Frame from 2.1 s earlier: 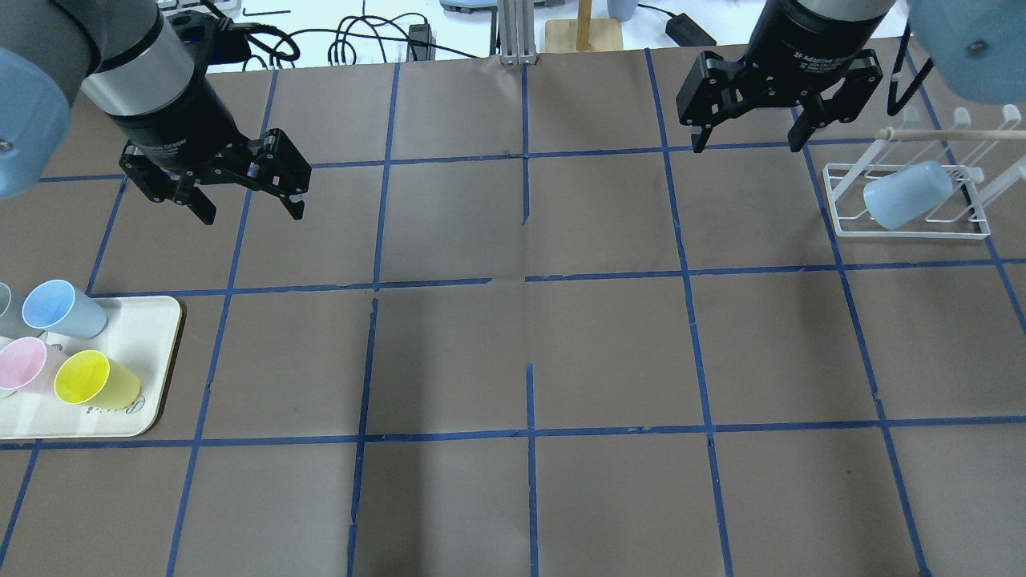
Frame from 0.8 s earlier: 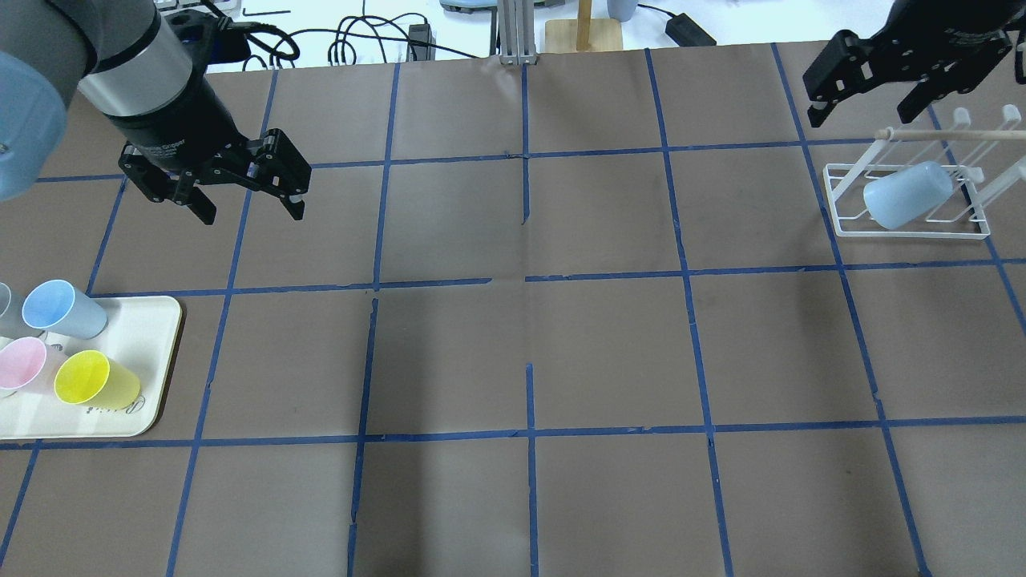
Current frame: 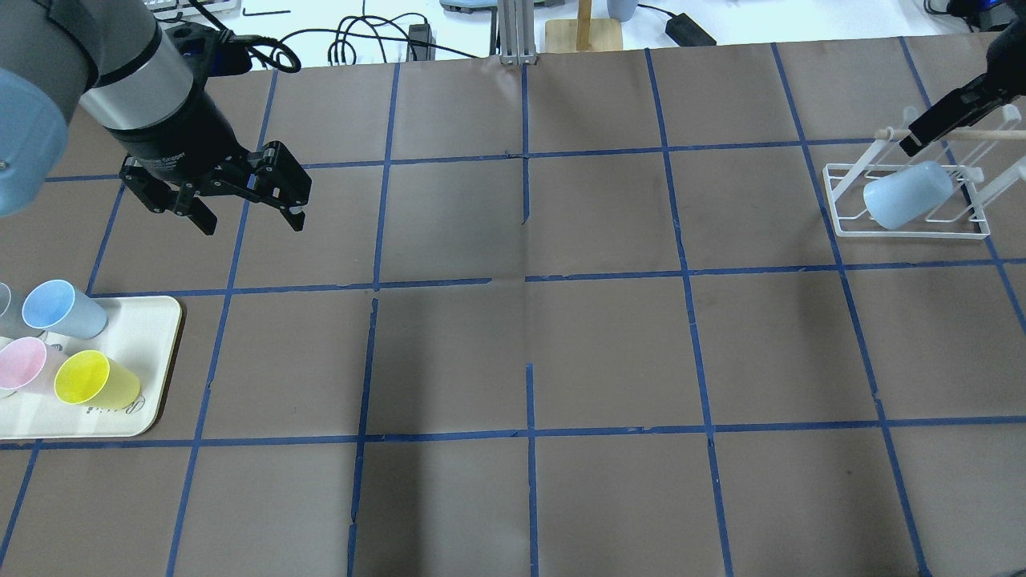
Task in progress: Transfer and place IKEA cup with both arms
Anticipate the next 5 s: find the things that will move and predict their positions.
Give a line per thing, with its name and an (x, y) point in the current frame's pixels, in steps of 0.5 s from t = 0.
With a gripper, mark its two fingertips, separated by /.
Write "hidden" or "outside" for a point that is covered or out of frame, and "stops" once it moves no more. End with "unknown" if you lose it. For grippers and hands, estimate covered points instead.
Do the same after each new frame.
light blue plastic cup: (907, 194) (907, 194) (907, 194) (907, 194) (907, 194) (907, 194) (906, 193) (904, 192) (915, 183) (947, 164) (926, 142)
robot's left gripper: (217, 228)/(297, 224) (232, 223)/(311, 215) (280, 223)/(351, 209) (341, 223)/(403, 197) (414, 219)/(463, 172) (457, 205)/(494, 145) (486, 179)/(509, 105) (500, 171)/(513, 91) (503, 169)/(512, 88) (514, 148)/(514, 61) (528, 161)/(530, 79)
robot's right gripper: (909, 149)/(965, 121) (920, 184)/(957, 145) (916, 197)/(949, 159) (910, 199)/(942, 163) (907, 202)/(938, 166) (904, 204)/(935, 169) (904, 203)/(930, 174) (907, 198)/(930, 172) (915, 192)/(939, 165) (948, 172)/(974, 143) (990, 149)/(1018, 116)

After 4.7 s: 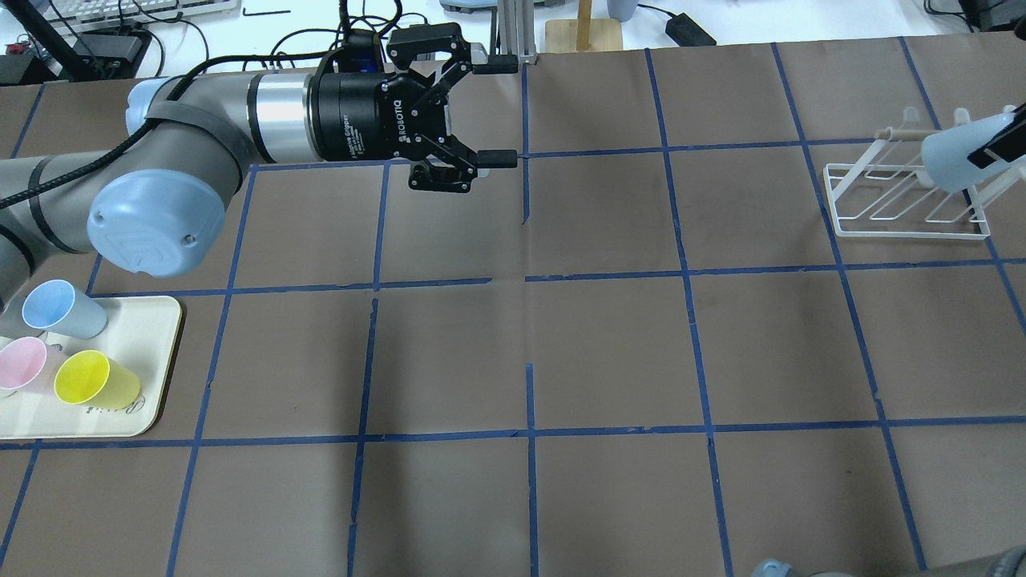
light blue plastic cup: (968, 154) (886, 131) (803, 108) (711, 89) (616, 91) (586, 98) (583, 97) (580, 96) (577, 93) (578, 104) (575, 116)
robot's left gripper: (519, 155)/(519, 69) (537, 158)/(538, 76) (543, 148)/(541, 62) (543, 124)/(535, 32) (541, 121)/(532, 30) (546, 109)/(531, 12) (573, 114)/(560, 17) (595, 116)/(587, 32) (604, 87)/(601, 59) (603, 89)/(600, 52) (587, 83)/(583, 42)
robot's right gripper: (975, 161)/(1002, 130) (965, 139)/(989, 107) (863, 120)/(873, 84) (716, 106)/(720, 63) (623, 108)/(625, 62) (602, 115)/(604, 68) (599, 109)/(601, 63) (597, 106)/(600, 60) (598, 107)/(601, 59) (606, 107)/(612, 45) (609, 109)/(614, 46)

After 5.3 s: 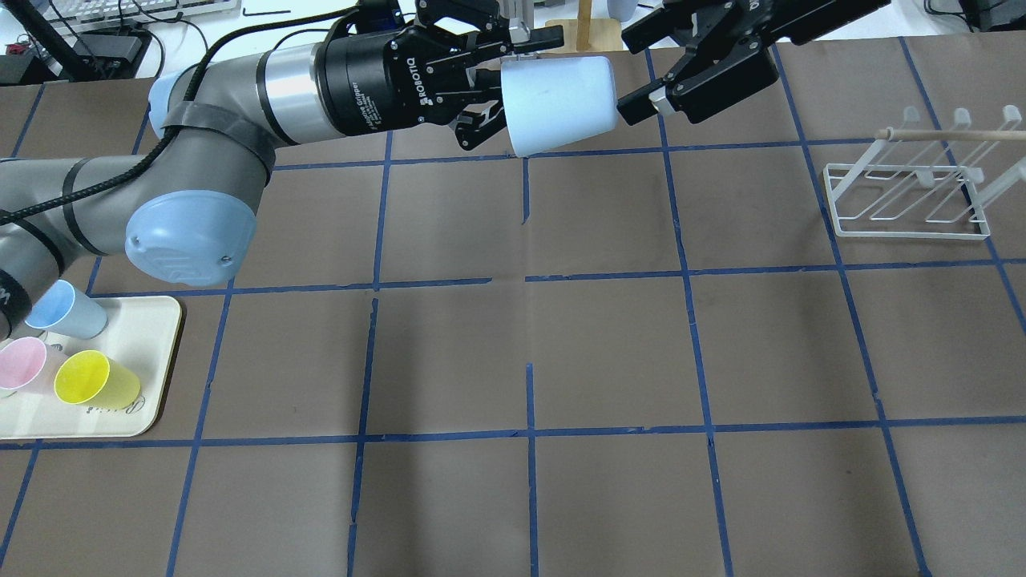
light blue plastic cup: (558, 104) (510, 85) (447, 107) (371, 140) (260, 198) (149, 255) (109, 280) (109, 290) (115, 298) (121, 307) (123, 309)
robot's left gripper: (569, 71)/(565, 37) (515, 44)/(514, 41) (446, 55)/(446, 53) (396, 113)/(397, 111) (315, 182)/(316, 181) (179, 253)/(181, 253) (130, 280)/(131, 280) (131, 295)/(132, 295) (131, 305)/(133, 306) (132, 308)/(137, 310) (111, 294)/(148, 307)
robot's right gripper: (618, 111)/(623, 47) (674, 122)/(679, 59) (744, 155)/(764, 103) (771, 145)/(829, 112) (727, 129)/(809, 118) (705, 125)/(786, 119) stops

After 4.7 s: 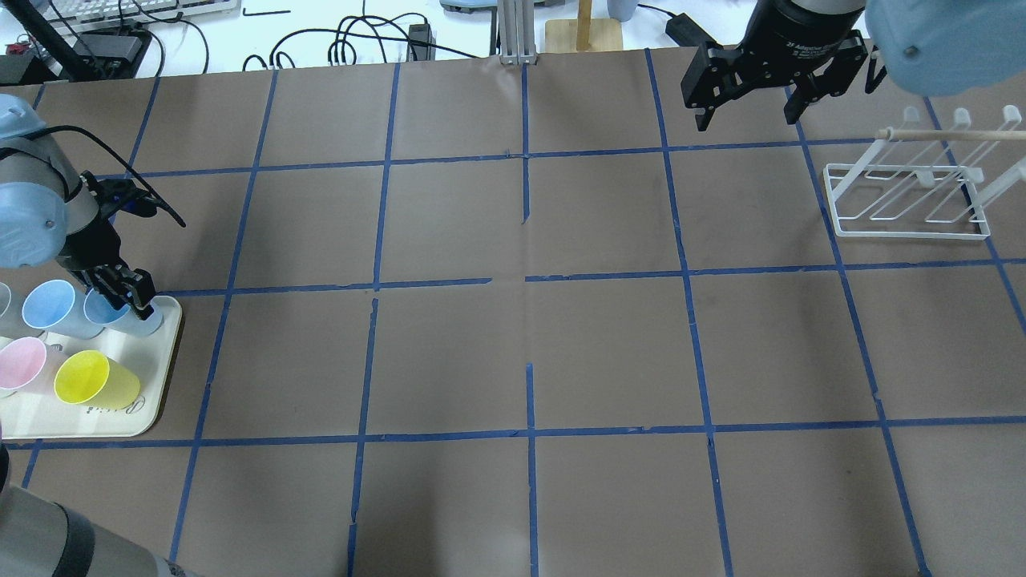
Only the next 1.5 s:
robot's left gripper: (125, 307)/(143, 313) (100, 272)/(149, 286) (115, 197)/(179, 205) (200, 179)/(278, 181)

